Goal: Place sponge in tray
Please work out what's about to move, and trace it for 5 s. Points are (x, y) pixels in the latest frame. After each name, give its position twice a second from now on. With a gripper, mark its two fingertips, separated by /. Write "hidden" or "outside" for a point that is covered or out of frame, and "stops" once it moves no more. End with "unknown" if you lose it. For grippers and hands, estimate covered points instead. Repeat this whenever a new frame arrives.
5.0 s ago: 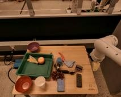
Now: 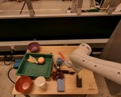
robot's right gripper: (79, 78)/(68, 66) (76, 80)/(65, 69) (73, 82)/(61, 72) (71, 85)/(58, 75) (69, 86)/(56, 77) (67, 87)/(55, 78) (67, 87)/(55, 79) (66, 88)/(55, 80) (66, 88)/(53, 82) (66, 87)/(52, 83) (66, 87)/(53, 84)

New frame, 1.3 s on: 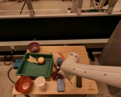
blue sponge: (61, 85) (61, 85) (61, 85) (61, 85) (61, 85) (61, 85) (61, 85) (61, 85) (60, 84) (59, 83) (58, 82)
robot's right gripper: (71, 84)/(59, 74) (69, 86)/(57, 77) (68, 87)/(56, 78) (67, 87)/(56, 79) (67, 88)/(55, 80) (66, 88)/(54, 81) (66, 87)/(52, 83) (65, 87)/(52, 84) (66, 87)/(53, 84) (66, 87)/(53, 85) (65, 88)/(52, 87)

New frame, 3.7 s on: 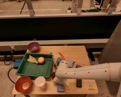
blue sponge: (61, 85) (60, 84) (59, 83) (58, 81) (57, 80) (56, 79) (55, 78) (54, 77) (53, 75) (52, 74) (51, 73)
robot's right gripper: (66, 87)/(53, 84) (66, 87)/(53, 84) (66, 87)/(52, 86) (65, 88)/(51, 88) (64, 88)/(53, 88) (60, 88)/(58, 88) (60, 85)/(58, 85) (60, 82)/(58, 82) (58, 80)/(56, 80) (55, 77)/(53, 77) (51, 75)/(49, 75)

